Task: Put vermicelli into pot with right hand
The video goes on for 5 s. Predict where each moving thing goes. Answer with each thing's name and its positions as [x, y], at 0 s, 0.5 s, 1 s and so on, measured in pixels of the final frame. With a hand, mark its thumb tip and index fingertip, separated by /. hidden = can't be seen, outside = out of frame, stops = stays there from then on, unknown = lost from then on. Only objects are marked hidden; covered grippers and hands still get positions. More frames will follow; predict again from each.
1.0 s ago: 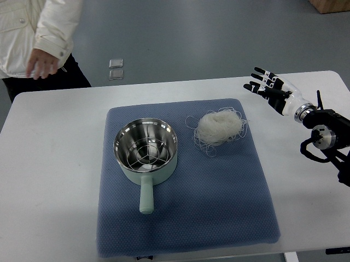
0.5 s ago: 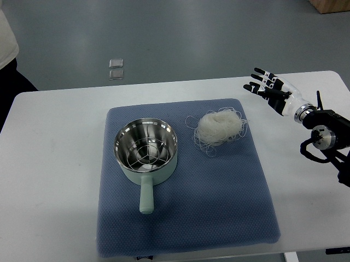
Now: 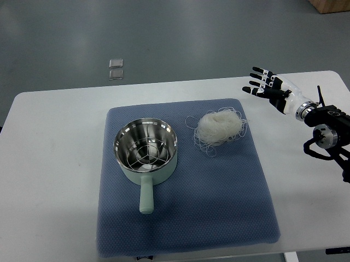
white vermicelli bundle: [219, 128] [219, 128] [219, 128] [219, 128] [219, 129] [216, 117] [200, 105] [172, 120] [145, 134] [145, 147] [145, 148]
right robot hand: [243, 88]/[253, 68] [230, 103]/[226, 70] [221, 124]/[202, 92] [221, 137]/[195, 109] [225, 142]/[200, 118] [218, 126]/[203, 106] [203, 111]/[188, 89] [181, 125]/[157, 101] [159, 138]/[125, 113] [161, 115]/[127, 81] [219, 53]/[232, 20]

